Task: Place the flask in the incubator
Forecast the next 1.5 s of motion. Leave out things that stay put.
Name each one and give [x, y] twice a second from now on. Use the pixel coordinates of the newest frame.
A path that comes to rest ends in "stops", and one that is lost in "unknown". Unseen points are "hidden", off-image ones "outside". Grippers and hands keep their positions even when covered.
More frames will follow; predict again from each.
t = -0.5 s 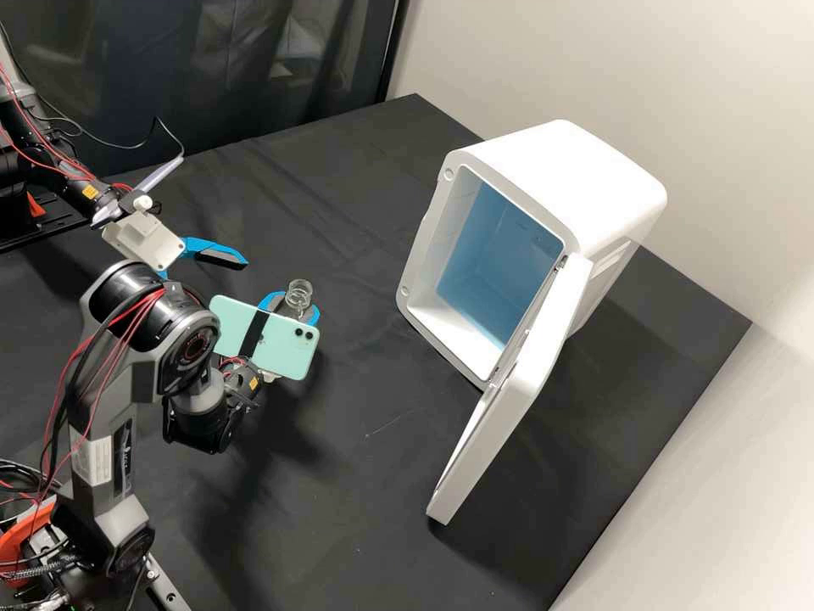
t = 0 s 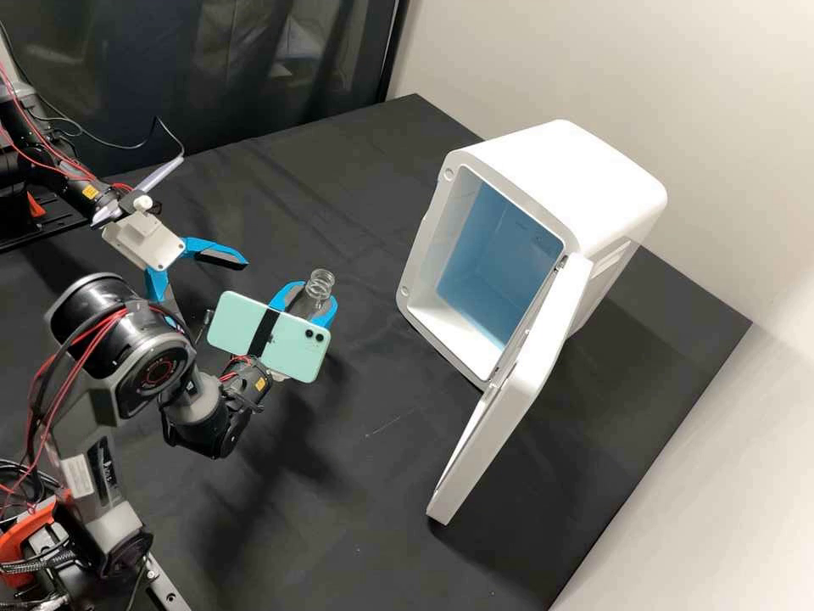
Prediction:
clear glass flask: [312, 302] [319, 294] [327, 286] [342, 272]
robot's right gripper: [314, 327] [327, 318] [337, 303] [364, 301]

